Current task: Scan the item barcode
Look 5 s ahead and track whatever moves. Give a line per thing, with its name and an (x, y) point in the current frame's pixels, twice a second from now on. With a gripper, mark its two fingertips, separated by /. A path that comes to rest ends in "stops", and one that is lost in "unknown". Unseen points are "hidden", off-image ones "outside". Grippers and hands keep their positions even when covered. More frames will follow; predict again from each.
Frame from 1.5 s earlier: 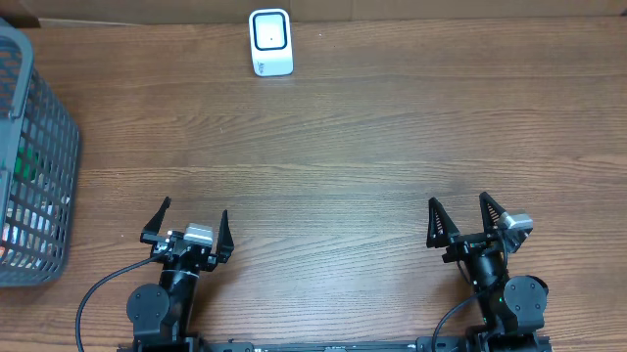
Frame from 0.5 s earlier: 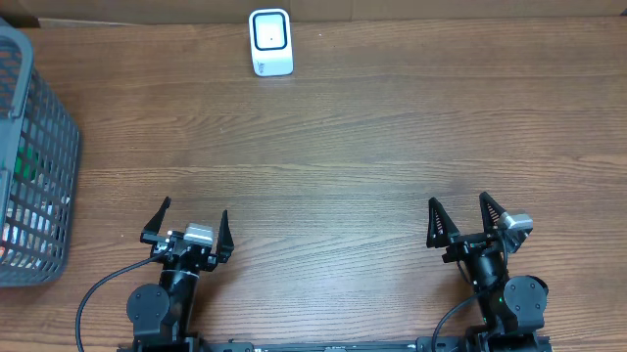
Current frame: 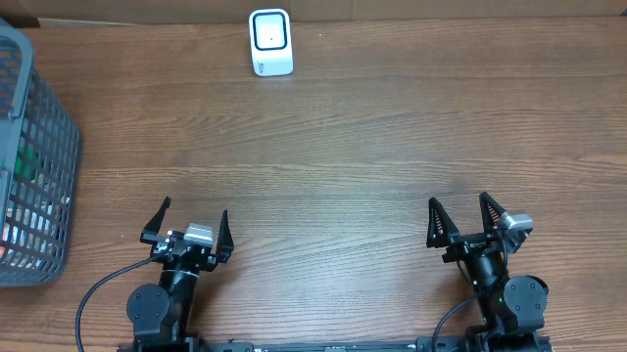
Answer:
robot's left gripper: (170, 199)/(224, 211) (170, 199)/(224, 211) (170, 199)/(224, 211) (170, 199)/(224, 211) (170, 199)/(223, 211) (164, 195)/(221, 204) (168, 148)/(223, 160) (181, 107)/(231, 114) (110, 66)/(156, 50) outside outside

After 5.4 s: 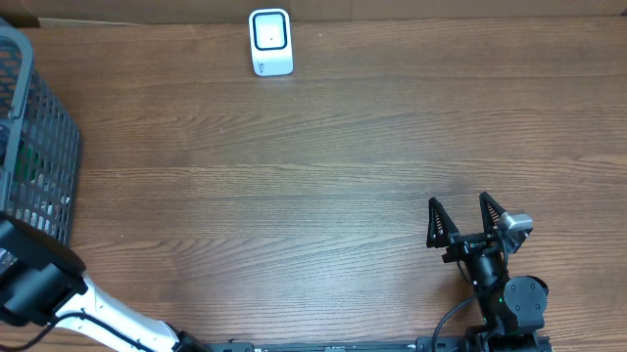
small jar with green lid: (25, 166) (25, 166) (25, 166) (22, 166) hidden (15, 44) (152, 89) (290, 135) (319, 157) stops
robot's left gripper: outside/(19, 147) (7, 181)/(44, 147) (17, 179)/(44, 155) (20, 181)/(44, 159) outside outside/(1, 25) (195, 49)/(229, 40) (295, 121)/(325, 125) (306, 148)/(334, 152) (301, 150)/(341, 155) (292, 111)/(339, 115)

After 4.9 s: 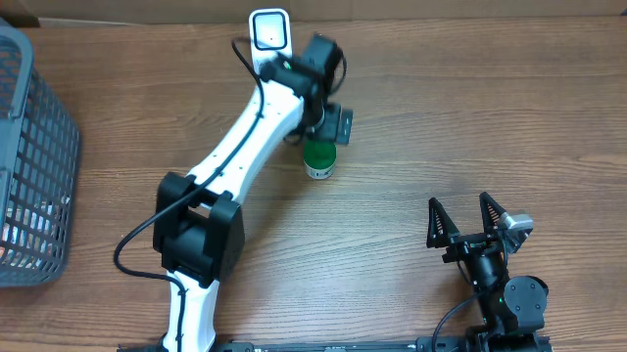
robot's left gripper: (295, 128)/(341, 132) (253, 68)/(308, 69) (140, 50)/(196, 32) (9, 75)/(55, 33) outside outside outside outside/(7, 208) (12, 247)/(27, 224) (11, 235)/(12, 233) outside

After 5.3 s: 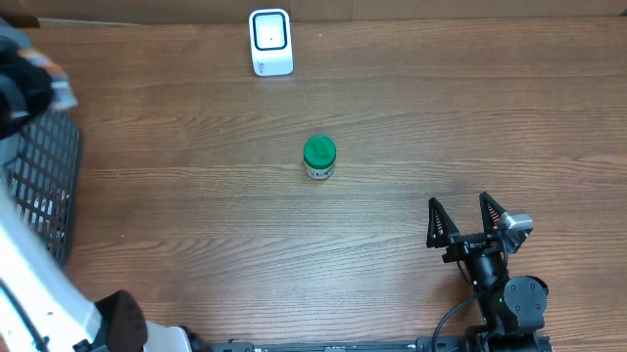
small orange packet: (49, 78) (124, 112) (199, 146) (274, 180) stops
robot's left gripper: (52, 81)/(53, 80) (239, 126)/(240, 126) (258, 151)/(273, 157) (235, 121)/(266, 129) outside/(21, 75) outside outside outside/(15, 193) (1, 242)/(25, 198) (18, 230)/(21, 224) (16, 216)/(16, 216)

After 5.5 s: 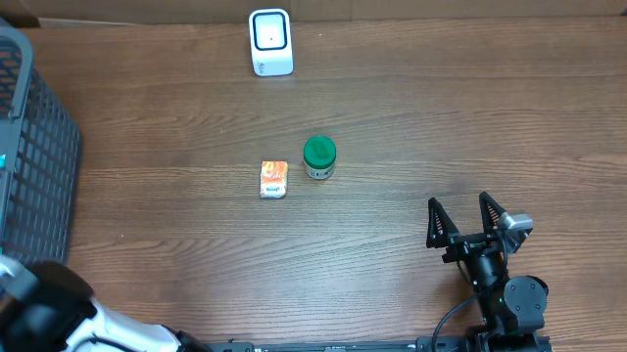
beige and brown snack pouch: hidden (44, 90) (208, 141) (231, 162) stops
robot's left gripper: outside (58, 67)/(59, 67) (211, 140)/(211, 140) (226, 151)/(244, 155) (222, 126)/(248, 127) outside/(34, 62) outside outside outside/(23, 216) outside/(7, 215) outside

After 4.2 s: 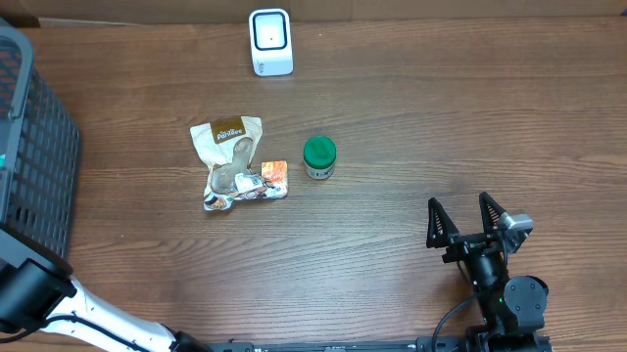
robot's left gripper: outside/(17, 217) outside/(2, 220) outside outside/(3, 226) outside outside outside outside outside/(22, 196) (11, 215)/(21, 209) (20, 216)/(20, 216)

